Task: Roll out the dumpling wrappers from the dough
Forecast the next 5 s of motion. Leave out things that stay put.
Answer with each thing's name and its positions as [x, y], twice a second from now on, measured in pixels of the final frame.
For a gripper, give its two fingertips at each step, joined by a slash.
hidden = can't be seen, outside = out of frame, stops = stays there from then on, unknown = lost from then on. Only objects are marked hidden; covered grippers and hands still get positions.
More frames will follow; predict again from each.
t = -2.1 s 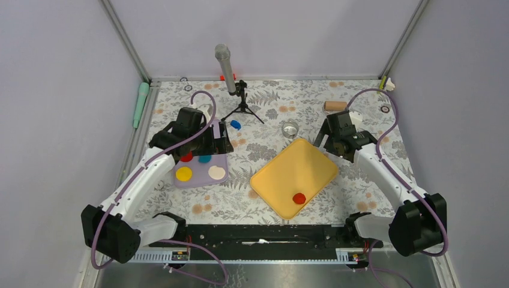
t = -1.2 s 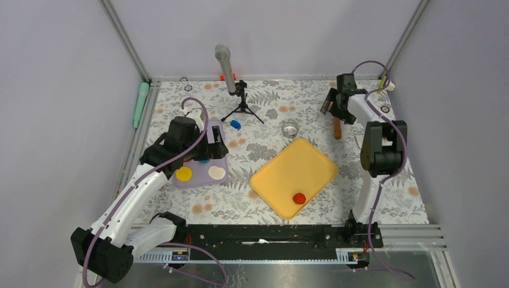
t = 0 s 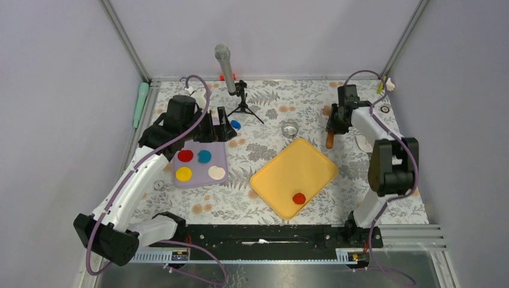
wooden dough roller: [332, 126] [293, 141] [283, 156] [279, 163] [279, 165] [279, 166] [276, 154] [269, 130] hidden [251, 135] [246, 135]
robot's left gripper: [215, 134]/[236, 133] [233, 124]/[251, 123] [250, 134]/[267, 132] [258, 151]/[275, 148] [265, 159]/[280, 154] [270, 160]/[279, 157] [271, 159]/[278, 157] [268, 120]/[275, 122] [242, 118]/[251, 126] [240, 117]/[248, 127] [232, 120]/[238, 133]
robot's right gripper: [328, 130]/[333, 132] [292, 147]/[297, 146] [281, 167]/[286, 163] [280, 171]/[284, 167] [280, 172]/[283, 167] [280, 173]/[284, 168] [275, 172]/[290, 158] [298, 126]/[310, 124] [295, 124]/[297, 117] [294, 127]/[294, 119] [285, 137]/[285, 124]

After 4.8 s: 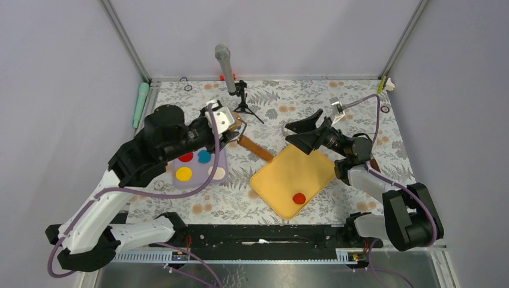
wooden dough roller: [248, 138] [240, 127] [243, 153] [247, 146] [249, 144] [250, 139] [251, 143] [253, 161] [257, 164] [262, 146] [266, 132]
robot's left gripper: [233, 119]/[239, 131] [232, 123]/[238, 137] [232, 125]/[238, 138] [236, 131]/[241, 144] [240, 131]/[245, 144] [241, 129]/[245, 142] [240, 127]/[245, 140] [232, 118]/[246, 147] [228, 116]/[243, 137] [215, 116]/[229, 113] [237, 130]/[241, 122]
robot's right gripper: [286, 136]/[286, 125] [277, 144]/[273, 126] [271, 146]/[266, 127] [269, 146]/[263, 126] [265, 152]/[258, 132] [263, 154]/[257, 136] [260, 156]/[255, 141] [258, 154]/[256, 148] [256, 145]/[256, 140] [266, 119]/[270, 121] [282, 115]/[284, 120]

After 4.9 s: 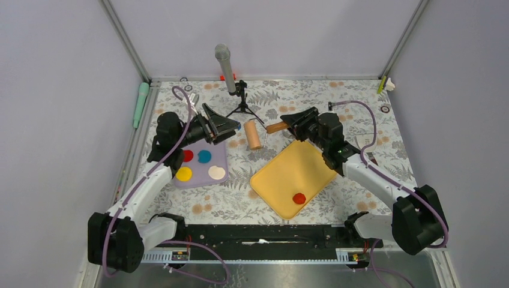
robot's left gripper: [235, 131]/[240, 123] [246, 134]/[248, 124] [261, 133]/[262, 123] [268, 131]/[269, 124] [268, 130]/[270, 122] [267, 131]/[269, 124] [267, 131]/[269, 124] [267, 131]/[269, 126] [264, 126]/[264, 120] [259, 129]/[262, 126] [254, 129]/[258, 126]
robot's right gripper: [282, 116]/[284, 121] [282, 112]/[283, 118] [280, 111]/[281, 116] [279, 110]/[279, 116] [280, 113]/[280, 118] [281, 112]/[281, 118] [281, 114]/[281, 120] [282, 116]/[282, 121] [280, 118]/[276, 130] [273, 123]/[268, 132] [274, 131]/[272, 137]

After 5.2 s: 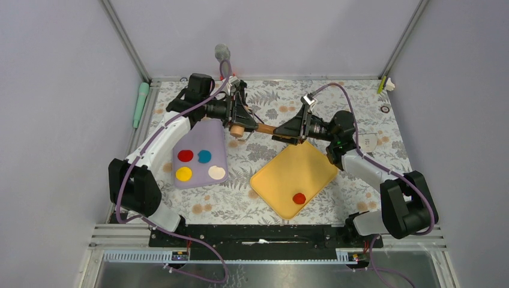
wooden dough roller: [257, 127] [258, 129] [258, 128] [258, 128] [258, 128] [258, 128] [266, 129] [276, 129] [302, 144] [327, 150] [337, 149]
robot's left gripper: [255, 129]/[258, 125] [256, 131]/[259, 127] [256, 131]/[258, 126] [256, 132]/[257, 127] [255, 132]/[257, 128] [256, 132]/[257, 127] [255, 132]/[257, 127] [249, 135]/[256, 125] [241, 150]/[259, 152] [253, 160]/[271, 166] [266, 151]/[272, 153]
robot's right gripper: [273, 131]/[272, 136] [269, 130]/[267, 135] [269, 129]/[267, 134] [269, 128]/[267, 133] [268, 129]/[266, 133] [268, 129]/[267, 132] [267, 130]/[266, 132] [271, 132]/[272, 135] [306, 143]/[311, 147] [334, 151]/[341, 155] [335, 149]/[342, 153]

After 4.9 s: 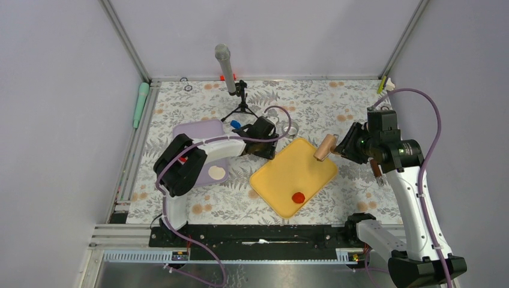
wooden dough roller: [337, 149] [335, 152] [331, 152] [332, 152] [333, 153] [330, 157] [323, 162] [308, 168] [307, 172] [308, 160] [308, 160]
yellow tray: [293, 177] [293, 177] [293, 177] [293, 172] [293, 164] stops
red dough piece: [298, 197] [297, 197] [297, 197] [295, 192] [293, 183] [292, 181] [292, 181] [292, 181] hidden [293, 173] hidden
robot's left gripper: [265, 153]/[273, 155] [262, 141]/[269, 142] [264, 152]/[278, 158] [267, 148]/[278, 153] [271, 136]/[281, 139] [269, 126]/[285, 132] [247, 141]/[265, 146] [225, 139]/[244, 138] [230, 152]/[248, 151] [241, 168]/[258, 168] [244, 167]/[261, 167]
robot's right gripper: [335, 150]/[342, 153] [333, 153]/[339, 157] [329, 153]/[336, 157] [331, 153]/[337, 157] [332, 153]/[338, 157] [326, 155]/[331, 160] [321, 161]/[327, 165] [305, 167]/[312, 171] [306, 173]/[312, 176] [303, 161]/[310, 165] [306, 154]/[312, 157]

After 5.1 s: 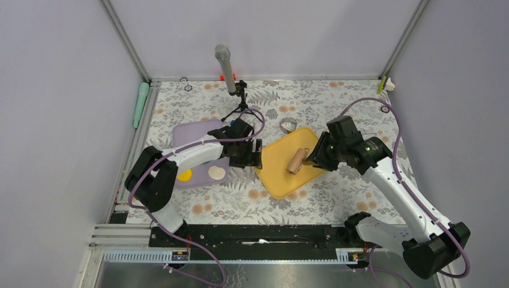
wooden dough roller: [308, 162] [309, 164] [307, 163] [305, 162] [304, 161] [300, 159] [294, 155] [299, 161] [298, 164] [297, 166] [296, 168]
yellow tray: [293, 162] [293, 162] [293, 162] [293, 162] [293, 162] [293, 163] [293, 163] [296, 168] [296, 172] [295, 176] [293, 179]
red dough piece: hidden [293, 167] [293, 167] [292, 166] [291, 166] [289, 165] [288, 163] [293, 168] [291, 171] [289, 173] [286, 175]
robot's left gripper: [244, 167]/[261, 167] [244, 166]/[261, 167] [242, 162]/[259, 163] [241, 162]/[258, 163] [243, 163]/[258, 163] [250, 163]/[252, 163] [251, 161]/[252, 162] [252, 162]/[253, 162] [252, 163]/[252, 163] [252, 163]/[252, 163] [259, 153]/[260, 153]
robot's right gripper: [307, 160]/[313, 164] [307, 162]/[313, 166] [305, 160]/[312, 163] [303, 160]/[310, 163] [301, 158]/[308, 161] [300, 158]/[307, 161] [292, 153]/[298, 156] [298, 159]/[304, 162] [299, 153]/[305, 156] [298, 166]/[304, 169] [295, 166]/[301, 169]

